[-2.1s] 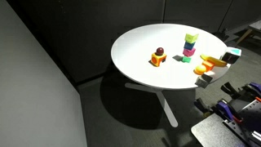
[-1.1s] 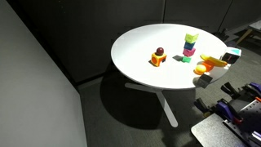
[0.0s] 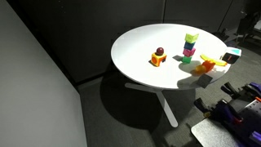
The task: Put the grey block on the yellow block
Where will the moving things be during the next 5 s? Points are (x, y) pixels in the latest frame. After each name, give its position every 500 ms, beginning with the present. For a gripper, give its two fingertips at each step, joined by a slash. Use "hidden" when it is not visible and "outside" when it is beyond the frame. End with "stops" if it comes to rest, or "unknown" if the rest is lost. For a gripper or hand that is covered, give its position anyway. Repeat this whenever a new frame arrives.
gripper: (249, 34)/(240, 42) (238, 39)/(230, 47) (237, 40)/(229, 48) (234, 43)/(227, 51) (225, 50)/(220, 59) (218, 59)/(213, 68) (212, 66)/(207, 75) (211, 71)/(206, 80) (211, 75)/(207, 84) (208, 77)/(205, 83) (207, 77)/(205, 82)

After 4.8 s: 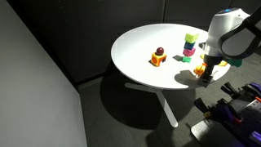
grey block: (205, 79) (207, 76) (209, 70) (211, 61) (213, 51) (216, 40) (214, 33) (211, 26) (208, 21) (203, 22) (198, 23)
gripper: (207, 77)/(205, 82) (209, 75)/(207, 80) (212, 69)/(209, 75) (214, 57)/(211, 62) (218, 46)/(215, 51) (221, 36)/(217, 41) (219, 27)/(215, 32) (217, 20)/(213, 24) (212, 16)/(208, 20) (206, 17)/(202, 20) (202, 20)/(198, 23)

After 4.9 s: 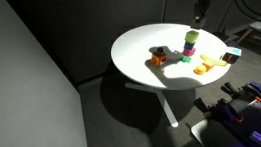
grey block: (198, 22) (196, 26) (195, 28) stops
gripper: (202, 20)/(198, 23) (200, 22)/(196, 26) (199, 24)/(195, 27) (198, 25)/(194, 28) (199, 23)/(194, 28) (200, 21)/(193, 26) (200, 15)/(194, 21) (204, 13)/(197, 19) (212, 18)/(201, 24) (221, 22)/(209, 28) (229, 22)/(217, 28)

